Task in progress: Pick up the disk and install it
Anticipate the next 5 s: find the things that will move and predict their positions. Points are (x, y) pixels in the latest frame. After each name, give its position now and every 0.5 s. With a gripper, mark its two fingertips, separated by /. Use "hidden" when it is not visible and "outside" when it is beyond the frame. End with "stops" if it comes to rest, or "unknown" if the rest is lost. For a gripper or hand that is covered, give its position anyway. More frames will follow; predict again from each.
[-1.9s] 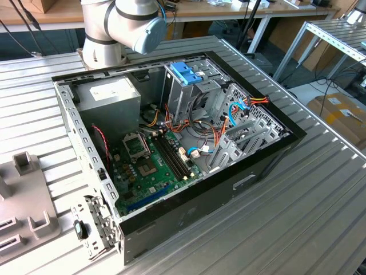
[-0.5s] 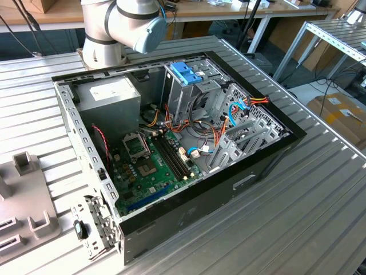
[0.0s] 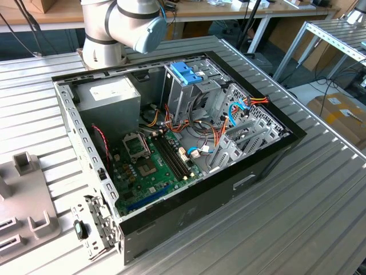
hard disk in blue caddy: hidden hidden hidden hidden hidden hidden (3, 87) (5, 79) (7, 69) (9, 60) (15, 58)

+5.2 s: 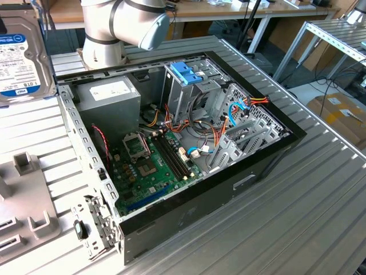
hard disk in blue caddy: (17, 57) (23, 56) (25, 55) (27, 55) (29, 54) (37, 53) (45, 52) (60, 49) (73, 48) (83, 47) (92, 46)
gripper: (1, 28)/(4, 37) (12, 27)/(15, 36) (14, 27)/(17, 36) (14, 27)/(17, 36) (20, 26)/(24, 35) (29, 26)/(33, 34) (39, 25)/(43, 33) (54, 24)/(58, 32) (73, 22)/(78, 30) (85, 21)/(90, 29) (93, 20)/(98, 28)

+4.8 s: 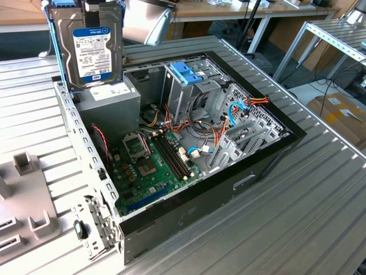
hard disk in blue caddy: (89, 46) (97, 45) (104, 44) (111, 44) (118, 43) (129, 41) (139, 40) (145, 40) (152, 39) (157, 38) (160, 38)
gripper: (89, 21)/(95, 28) (97, 20)/(102, 27) (105, 19)/(111, 27) (113, 19)/(119, 26) (120, 18)/(126, 25) (131, 17)/(137, 24) (141, 16)/(147, 23) (147, 16)/(154, 22) (153, 15)/(160, 21) (159, 14)/(166, 21) (165, 14)/(172, 20)

